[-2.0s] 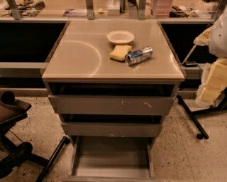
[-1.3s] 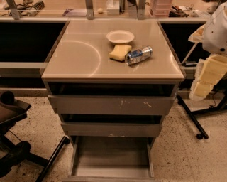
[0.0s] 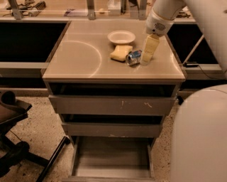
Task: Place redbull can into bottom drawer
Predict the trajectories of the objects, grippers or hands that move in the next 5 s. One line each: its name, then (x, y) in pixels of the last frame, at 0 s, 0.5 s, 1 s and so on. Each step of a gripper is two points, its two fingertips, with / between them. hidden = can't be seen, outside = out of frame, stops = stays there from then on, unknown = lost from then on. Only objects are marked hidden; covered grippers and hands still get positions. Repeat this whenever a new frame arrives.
Red Bull can: (139, 56) (139, 56) (139, 56) (139, 56) (138, 56) (138, 56) (138, 56) (138, 56) (137, 56) (137, 55) (144, 51)
yellow sponge: (120, 53) (120, 53) (120, 53) (120, 53) (120, 52) (120, 52) (120, 52) (120, 52) (118, 51) (116, 50) (115, 50)
white bowl: (121, 37) (121, 37) (121, 37) (120, 37) (121, 37) (122, 37) (126, 37) stops
robot gripper with yellow fingers: (144, 64)/(145, 33) (141, 64)/(143, 34) (137, 66)/(138, 39) (132, 68)/(131, 43) (131, 69)/(130, 44) (132, 68)/(133, 43) (136, 67)/(138, 43) (135, 66)/(137, 43) (134, 64)/(136, 47) (136, 61)/(138, 49) (142, 57)/(145, 46)

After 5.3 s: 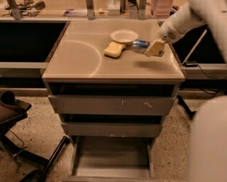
Red Bull can: (148, 49) (163, 35) (167, 30) (168, 28) (167, 35) (167, 45) (163, 54) (150, 83) (143, 103) (139, 117) (135, 131)
robot gripper with yellow fingers: (147, 54)/(150, 44) (160, 42)/(165, 28) (163, 37)/(168, 22) (162, 37)/(169, 22) (162, 43)/(170, 29) (161, 53)/(170, 40) (157, 61)/(166, 49) (144, 90)/(154, 80) (137, 108)/(147, 100) (133, 121)/(143, 114) (129, 134)/(139, 128)

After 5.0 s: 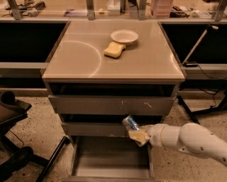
Red Bull can: (135, 131) (133, 148) (131, 156) (133, 155) (137, 152) (140, 153) (140, 154) (139, 157) (138, 161) stops
robot gripper with yellow fingers: (129, 134)/(139, 128) (129, 152)/(137, 146) (127, 159)/(135, 154) (128, 158)/(137, 153) (132, 155)/(140, 151) (135, 156)/(143, 152) (137, 156)/(144, 152) (135, 160)/(143, 156) (134, 163)/(143, 160) stops

